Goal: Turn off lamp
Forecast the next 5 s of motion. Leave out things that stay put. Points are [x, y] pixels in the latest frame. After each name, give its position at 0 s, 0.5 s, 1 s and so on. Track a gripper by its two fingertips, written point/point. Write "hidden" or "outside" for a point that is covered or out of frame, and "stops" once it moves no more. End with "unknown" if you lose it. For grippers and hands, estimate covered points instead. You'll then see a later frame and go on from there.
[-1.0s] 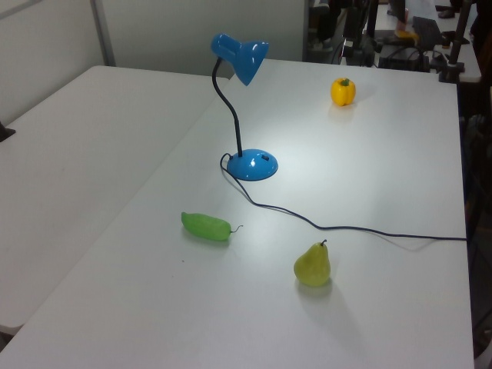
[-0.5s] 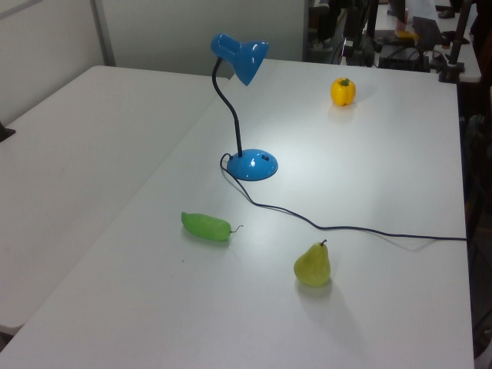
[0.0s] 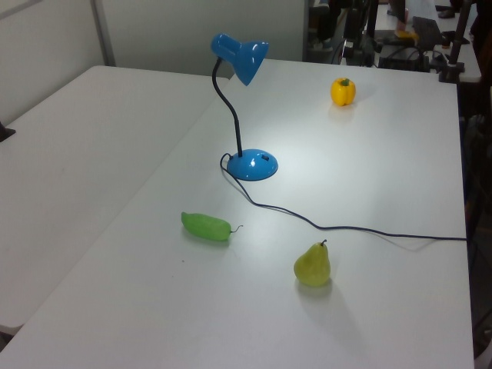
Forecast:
gripper: [354, 48]/[347, 57] [350, 56]/[350, 57] [345, 58]/[345, 58] [349, 72]/[349, 72] [348, 106]/[348, 106] [322, 135]/[322, 135] [293, 147]/[293, 147] [271, 149]/[271, 150] [265, 154]/[265, 154] stops

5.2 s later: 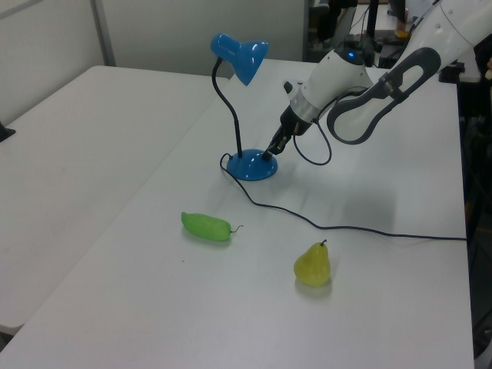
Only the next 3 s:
gripper: [266, 157]/[265, 157] [277, 155]/[277, 155] [312, 137]/[311, 139] [357, 83]/[353, 96] [369, 50]/[358, 60] [360, 50]/[347, 58] [343, 54]/[335, 64]

